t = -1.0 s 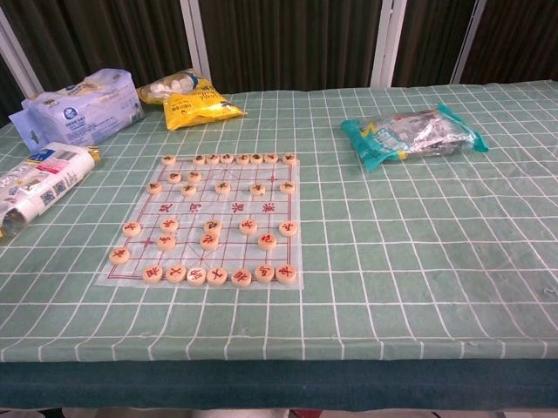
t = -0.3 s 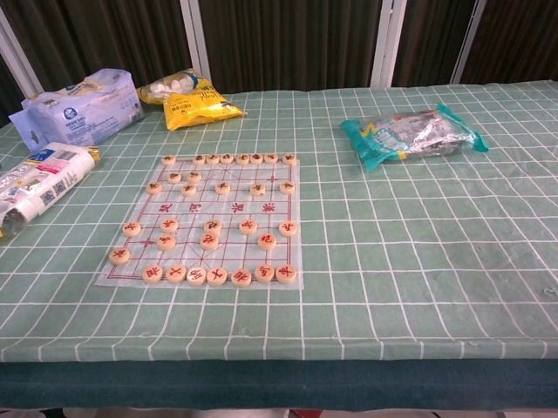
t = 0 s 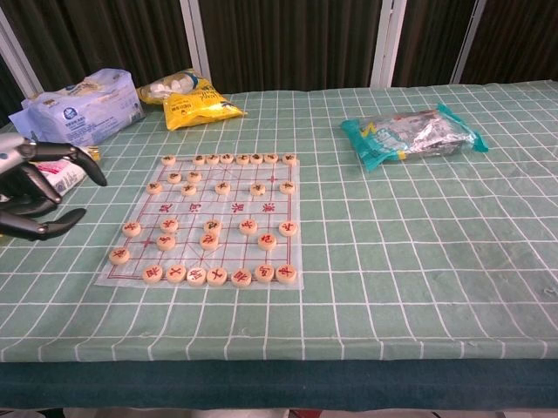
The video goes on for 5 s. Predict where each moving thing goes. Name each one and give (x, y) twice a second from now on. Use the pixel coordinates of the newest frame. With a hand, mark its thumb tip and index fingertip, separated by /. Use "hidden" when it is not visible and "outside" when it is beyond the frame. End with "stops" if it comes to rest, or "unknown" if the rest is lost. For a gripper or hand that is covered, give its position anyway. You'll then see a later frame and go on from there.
round wooden xiangqi piece with red character: (166, 242) (166, 242) (166, 242) (166, 241) (166, 241) (166, 241) (168, 234) (185, 216) (199, 214) (210, 218) (215, 222)
left robot hand: (85, 211)/(105, 184) (162, 227)/(175, 204) (167, 243)/(177, 222) (167, 247)/(175, 229) (167, 249)/(175, 233) (166, 249)/(173, 233) (166, 243)/(173, 226) (184, 225)/(191, 207) (198, 223)/(205, 206) (209, 227)/(214, 210) (214, 231)/(218, 214)

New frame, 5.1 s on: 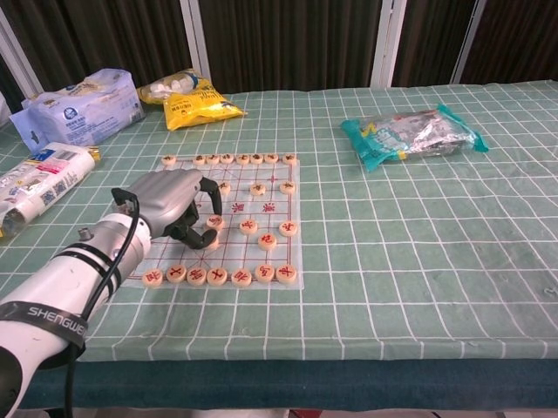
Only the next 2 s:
left robot hand: (215, 232)/(219, 215) (211, 232)/(216, 215) (209, 231)/(217, 212) (198, 199)/(213, 166) outside

